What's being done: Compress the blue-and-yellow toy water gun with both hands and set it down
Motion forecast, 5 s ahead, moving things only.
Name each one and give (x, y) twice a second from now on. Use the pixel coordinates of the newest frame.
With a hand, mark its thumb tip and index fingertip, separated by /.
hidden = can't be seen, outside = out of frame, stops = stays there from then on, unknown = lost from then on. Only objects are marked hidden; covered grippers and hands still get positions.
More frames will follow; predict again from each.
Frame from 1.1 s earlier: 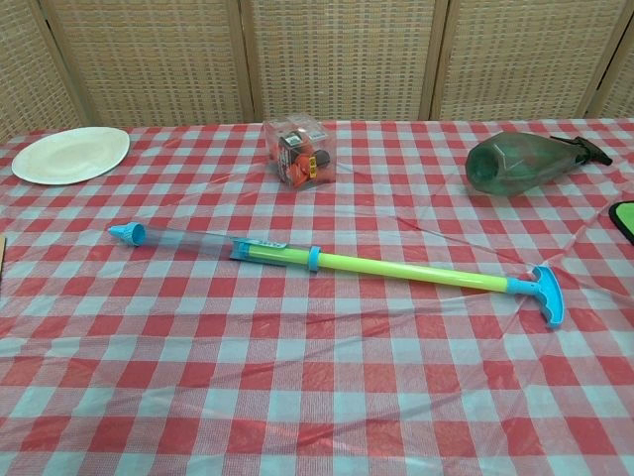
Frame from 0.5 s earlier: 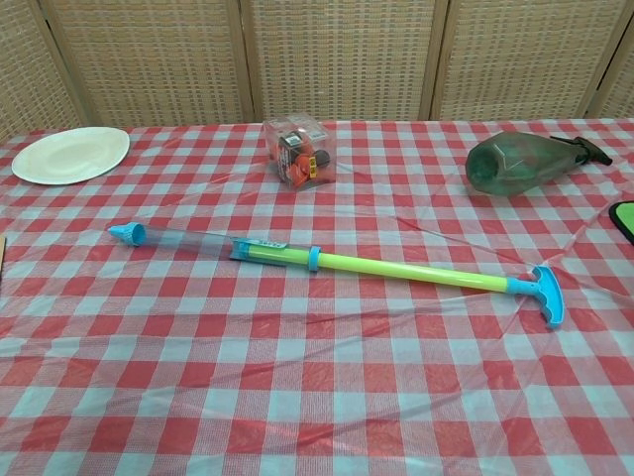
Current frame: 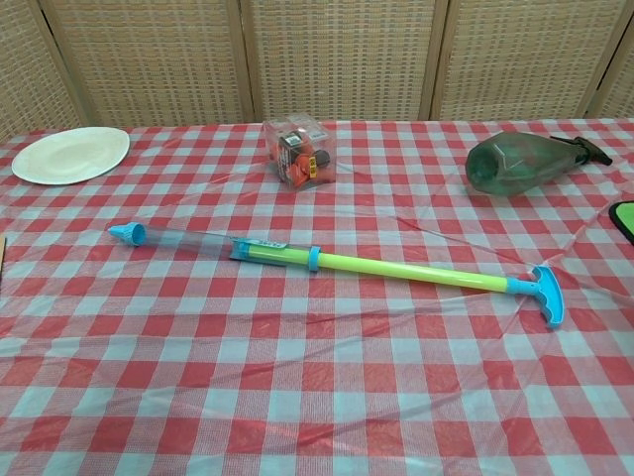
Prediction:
blue-and-yellow toy water gun: (335, 262) (335, 262) (335, 262) (335, 262) (330, 261) (317, 257) (283, 204) (301, 193) (327, 179) (329, 155) (326, 145)
left robot hand: outside outside outside outside outside outside outside outside outside (27, 138)/(62, 80) (41, 153)/(72, 107)
right robot hand: outside (585, 236)/(575, 188) (508, 271)/(504, 241) (498, 285)/(494, 261) (504, 292)/(501, 269) (500, 288)/(501, 267) (494, 242)/(495, 223) (497, 203)/(497, 184) (498, 183)/(499, 164) (498, 163)/(502, 144) (505, 154)/(509, 133)

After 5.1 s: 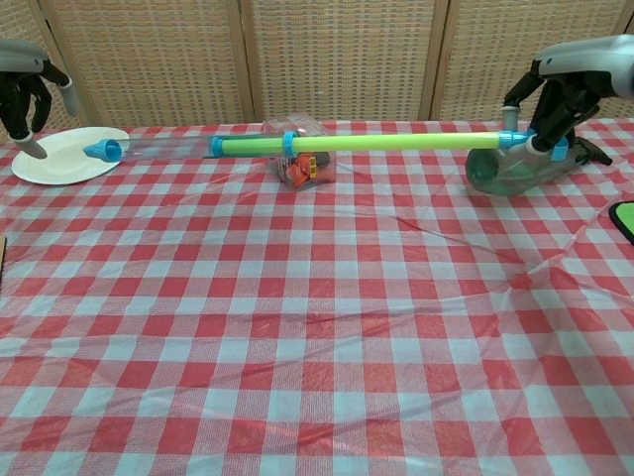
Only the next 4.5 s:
blue-and-yellow toy water gun: (325, 144) (330, 145) (328, 148) (326, 151) (327, 154) (329, 163) (330, 177) (338, 209) (356, 255) (356, 267)
left robot hand: (45, 157)/(74, 114) (66, 164)/(85, 130) (96, 168)/(114, 137) (111, 173)/(124, 147) (126, 174)/(136, 151) (149, 180)/(158, 157) (173, 193)/(180, 167) (171, 205)/(188, 169) (144, 217)/(183, 155) (125, 218)/(168, 142)
right robot hand: (506, 153)/(510, 132) (514, 153)/(515, 133) (515, 155)/(516, 135) (513, 158)/(513, 138) (504, 165)/(504, 143) (488, 176)/(488, 154) (471, 191)/(471, 169) (473, 211)/(460, 179) (507, 231)/(470, 170) (529, 239)/(484, 154)

